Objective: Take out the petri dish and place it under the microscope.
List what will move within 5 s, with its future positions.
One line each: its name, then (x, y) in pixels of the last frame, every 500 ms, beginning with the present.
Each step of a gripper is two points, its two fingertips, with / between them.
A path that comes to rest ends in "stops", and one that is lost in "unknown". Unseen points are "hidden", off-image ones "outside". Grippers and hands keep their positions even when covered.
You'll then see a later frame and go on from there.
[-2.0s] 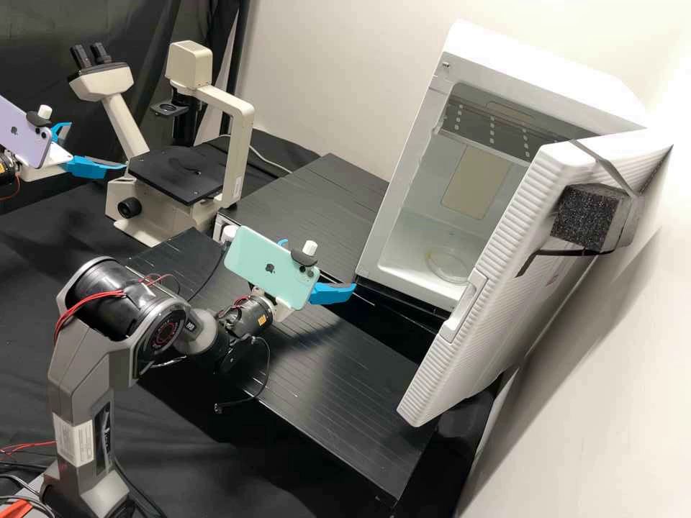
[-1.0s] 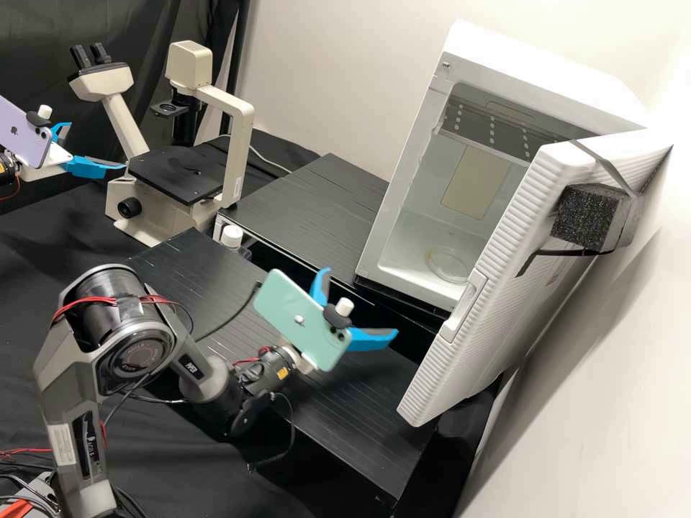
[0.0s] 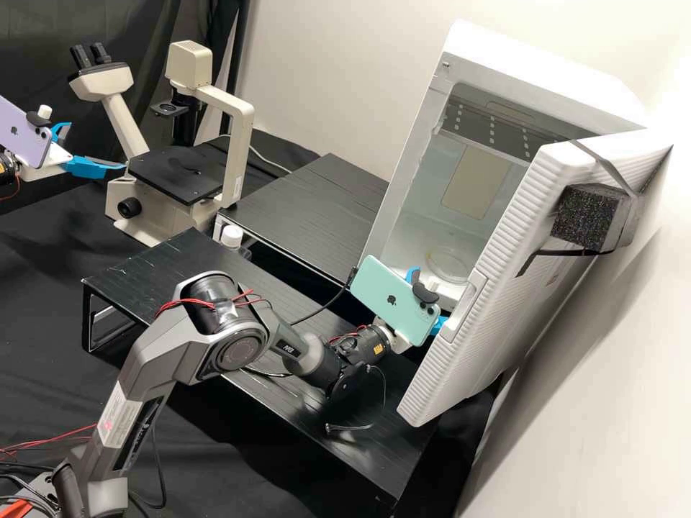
robot's right gripper: (483, 325)/(419, 272) (485, 307)/(420, 253) (481, 293)/(418, 241) (475, 294)/(413, 246) (471, 289)/(408, 246) (477, 292)/(416, 250) (464, 287)/(404, 243) (466, 286)/(404, 246) (486, 306)/(423, 260) (493, 310)/(431, 263) (492, 301)/(429, 256)

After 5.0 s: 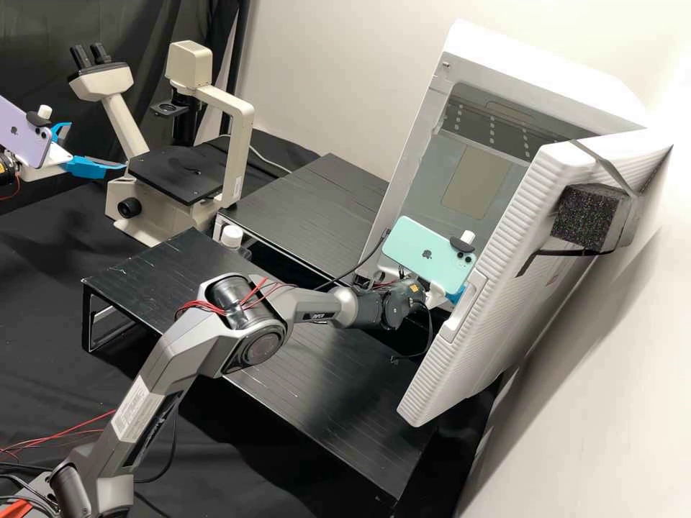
clear petri dish: hidden (447, 265) (447, 265) (447, 265) (447, 265) (447, 264) (442, 261) (436, 263) (418, 262) (333, 229) (221, 195)
robot's right gripper: (492, 301)/(429, 256) (491, 292)/(428, 250) (481, 284)/(418, 244) (466, 275)/(425, 249) (466, 277)/(424, 250) (464, 278)/(423, 252) (463, 279)/(422, 251) (466, 283)/(423, 253) (454, 279)/(408, 247) (361, 241)/(307, 214) (257, 202)/(198, 189)

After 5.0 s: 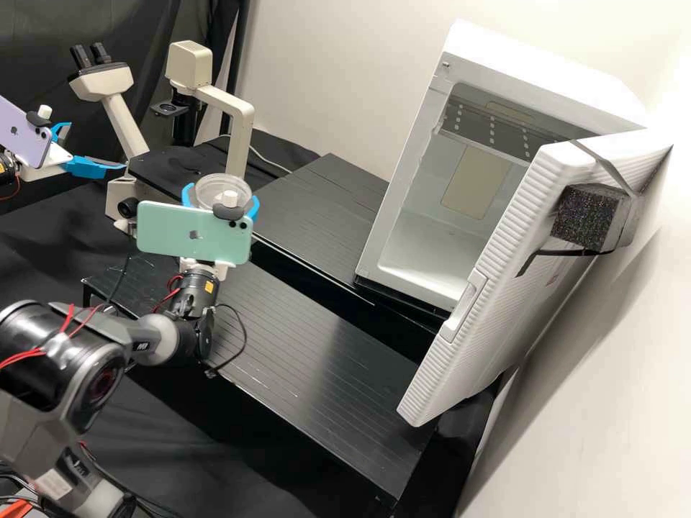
clear petri dish: (221, 195) (193, 187) (181, 176) (180, 171) (179, 166) (183, 164) (191, 163) (199, 163) (192, 161) stops
robot's right gripper: (257, 202)/(198, 189) (224, 194)/(170, 180) (211, 180)/(159, 169) (214, 164)/(163, 155) (205, 169)/(157, 161) (210, 172)/(164, 165) (208, 177)/(163, 169) (219, 182)/(176, 172) (212, 178)/(168, 167) (223, 181)/(157, 168) (224, 181)/(158, 170)

